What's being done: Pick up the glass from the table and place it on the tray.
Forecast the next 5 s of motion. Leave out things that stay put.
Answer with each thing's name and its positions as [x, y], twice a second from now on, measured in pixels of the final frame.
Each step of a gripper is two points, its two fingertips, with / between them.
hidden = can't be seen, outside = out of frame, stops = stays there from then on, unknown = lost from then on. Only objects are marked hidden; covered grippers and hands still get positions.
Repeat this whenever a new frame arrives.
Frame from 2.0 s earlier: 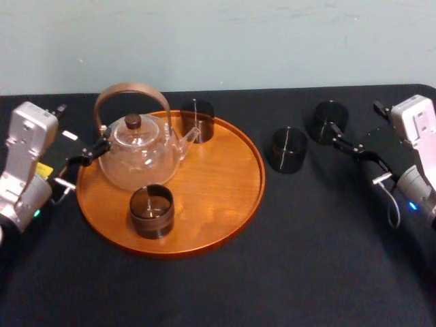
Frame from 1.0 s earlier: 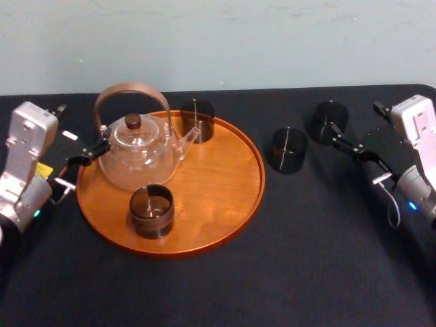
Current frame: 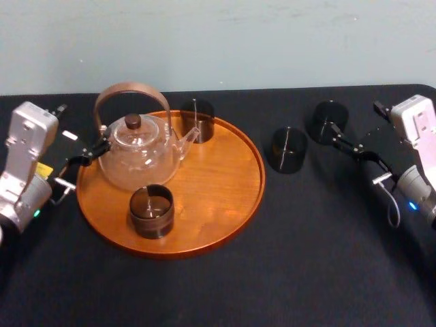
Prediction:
smoky glass cup: [288, 150] [288, 150] [288, 150] [288, 150] [288, 150] [288, 150] [288, 150] [288, 150] [287, 149] [285, 148] [273, 140]
robot's right gripper: [337, 129]/[375, 109] [321, 143]/[359, 122] [298, 161]/[332, 141] [288, 161]/[321, 144] [285, 163]/[316, 148] [279, 161]/[309, 147] [272, 161]/[302, 145] [268, 159]/[298, 143] [268, 158]/[295, 143] [269, 156]/[296, 142] [260, 149]/[287, 132]

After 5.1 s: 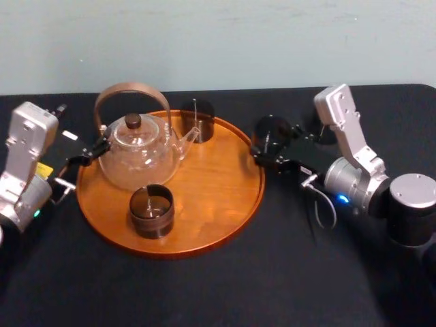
smoky glass cup: [271, 138] [234, 151] [216, 163] [209, 178] [200, 192] stops
robot's right gripper: [253, 150]/[280, 132] [218, 163]/[243, 142] [197, 177]/[221, 154] [194, 190]/[218, 168] [183, 207]/[207, 183] [185, 208]/[208, 184] [185, 209]/[208, 185] [184, 210]/[207, 186] [185, 213]/[211, 186] [196, 218]/[222, 190] [224, 208]/[252, 182]

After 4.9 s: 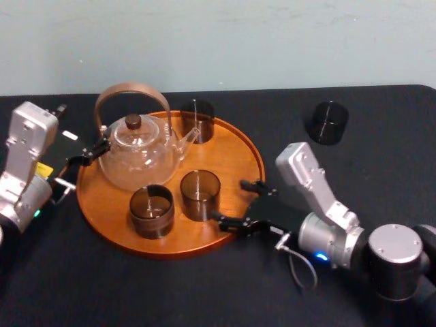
robot's right gripper: [213, 216]/[239, 189] [268, 179]/[298, 160] [303, 159]/[335, 145] [320, 153]/[353, 142] [331, 139]/[364, 131] [322, 132]/[354, 123] [319, 130]/[350, 121] [318, 129]/[349, 121] [315, 126]/[346, 118] stops

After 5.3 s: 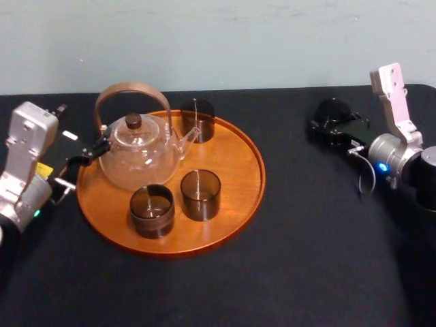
smoky glass cup: [332, 120] [308, 122] [283, 124] [260, 127] [243, 134] [233, 139] [231, 143] [229, 145] [226, 148] stops
robot's right gripper: [314, 126]/[342, 118] [301, 124]/[328, 113] [269, 130]/[295, 114] [243, 139]/[268, 122] [226, 148]/[250, 130] [217, 152]/[241, 133] [215, 155]/[239, 136] [212, 157]/[235, 138] [211, 158]/[236, 138] [211, 158]/[237, 137] [211, 160]/[237, 141]

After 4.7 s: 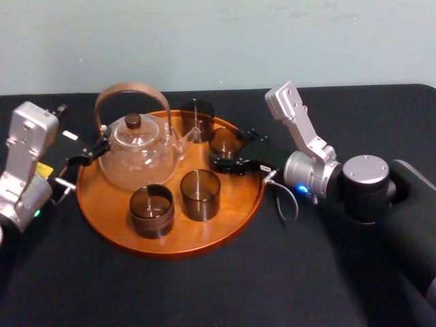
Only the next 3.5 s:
robot's right gripper: [211, 158]/[237, 138] [211, 162]/[237, 143] [215, 169]/[240, 150] [222, 172]/[247, 151] [239, 166]/[266, 146] [277, 152]/[307, 134] [310, 131]/[344, 117] [308, 133]/[341, 118]

